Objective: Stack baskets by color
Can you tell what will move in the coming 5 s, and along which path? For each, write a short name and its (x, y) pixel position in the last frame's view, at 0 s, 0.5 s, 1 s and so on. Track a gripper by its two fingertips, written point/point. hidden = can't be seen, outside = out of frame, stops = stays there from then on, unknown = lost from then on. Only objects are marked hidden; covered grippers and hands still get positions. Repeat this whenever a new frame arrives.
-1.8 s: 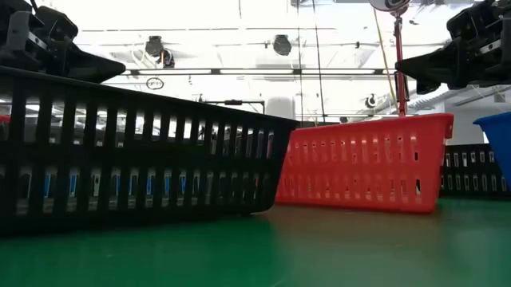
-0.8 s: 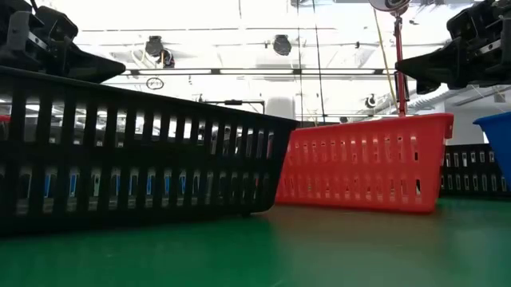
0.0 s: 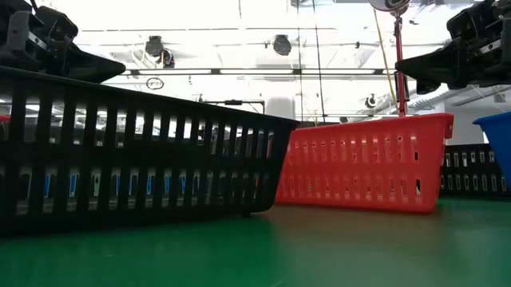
robot's left gripper: (121, 67)/(120, 66) (121, 67)/(120, 66) (121, 67)/(120, 66) (121, 67)/(120, 66) (121, 66)/(120, 65) (121, 66)/(120, 65) (121, 66)/(120, 65) (121, 66)/(120, 65) (119, 38)/(119, 37) outside outside
robot's right gripper: (401, 66)/(401, 66) (401, 66)/(401, 66) (401, 65)/(401, 65) (399, 42)/(399, 42) outside outside outside outside outside stops

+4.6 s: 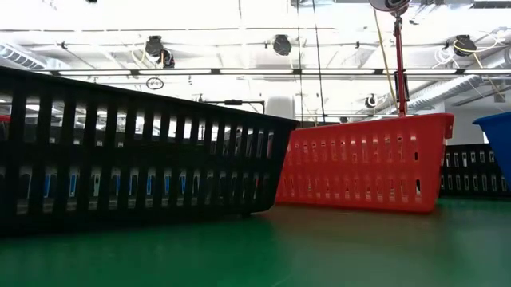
black slotted plastic basket: (469, 171) (469, 171) (469, 171) (469, 171) (469, 171) (469, 171) (469, 171) (469, 167) (469, 159) (472, 159) (477, 164)
robot's right gripper: outside outside outside outside outside (476, 59)/(476, 60) (476, 93)/(477, 101) (477, 124)/(478, 134) (468, 140)/(468, 149) (474, 147)/(474, 148) (459, 115)/(459, 115)

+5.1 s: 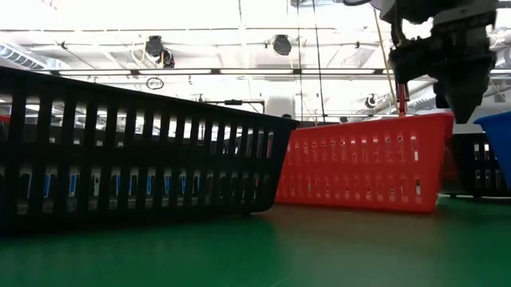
black slotted plastic basket: (477, 165) (477, 165) (478, 165) (481, 162) (474, 101) (443, 29) (362, 6) (302, 2) (286, 17) (266, 47) (247, 77)
robot's right gripper: (462, 112)/(462, 112) (482, 123)/(472, 135) (499, 150)/(493, 156) (497, 140)/(496, 141) (481, 85)/(481, 85) (439, 20)/(439, 20) outside outside (292, 21)/(292, 21) (262, 47)/(262, 48) (250, 71)/(250, 72)

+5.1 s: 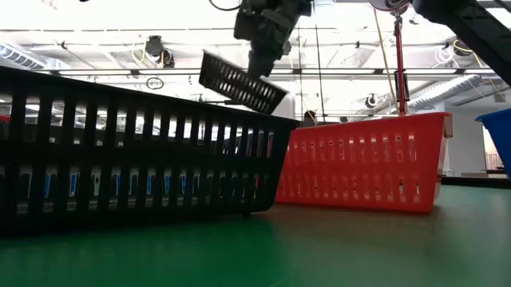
black slotted plastic basket: (243, 83) (247, 109) (260, 130) (257, 129) (252, 141) (252, 143) (255, 155) (254, 160) (253, 164) stops
robot's left gripper: outside outside outside outside outside outside (136, 5)/(136, 5) stops
robot's right gripper: (247, 76)/(247, 77) (248, 98)/(247, 99) (258, 114)/(258, 114) (255, 118)/(255, 118) (250, 118)/(250, 118) (253, 119)/(253, 120) (265, 133)/(265, 133) (269, 142)/(269, 143) (261, 149)/(260, 151) (254, 149)/(254, 151) (253, 131)/(256, 141)

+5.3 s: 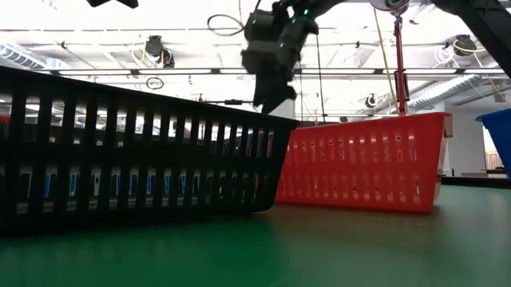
robot's left gripper: (136, 5)/(136, 5) (136, 5)/(136, 5) (136, 6)/(136, 5) (130, 3)/(130, 2) outside (22, 6)/outside (10, 14)/(20, 2) (28, 63)/(39, 58) (58, 132)/(66, 130) (44, 158)/(47, 158) (42, 163)/(42, 163)
robot's right gripper: (254, 105)/(261, 115) (280, 73)/(288, 83) (301, 96)/(306, 103) (323, 103)/(324, 106) (335, 54)/(336, 56) (341, 34)/(341, 36) outside/(362, 2) outside outside outside (349, 4)/(349, 7)

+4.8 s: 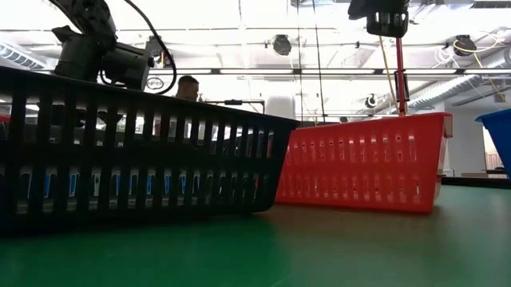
blue slotted plastic basket: (64, 171) (65, 162) (78, 100) (142, 22) (154, 16) (166, 9) (163, 53) (159, 98) (157, 136) (159, 145) (159, 146)
robot's left gripper: (46, 164)/(46, 164) (34, 145)/(34, 145) (72, 81)/(72, 81) (122, 29)/(122, 29) (134, 6)/(135, 6) (136, 12)/(137, 11) (132, 56)/(133, 55) (135, 97)/(136, 97) (131, 121)/(132, 120) (134, 133)/(135, 133) (132, 134)/(136, 133)
robot's right gripper: (351, 3)/(351, 6) (344, 6)/(344, 9) (338, 12)/(338, 14) (338, 12)/(338, 14) (341, 6)/(341, 8) outside outside outside outside outside outside

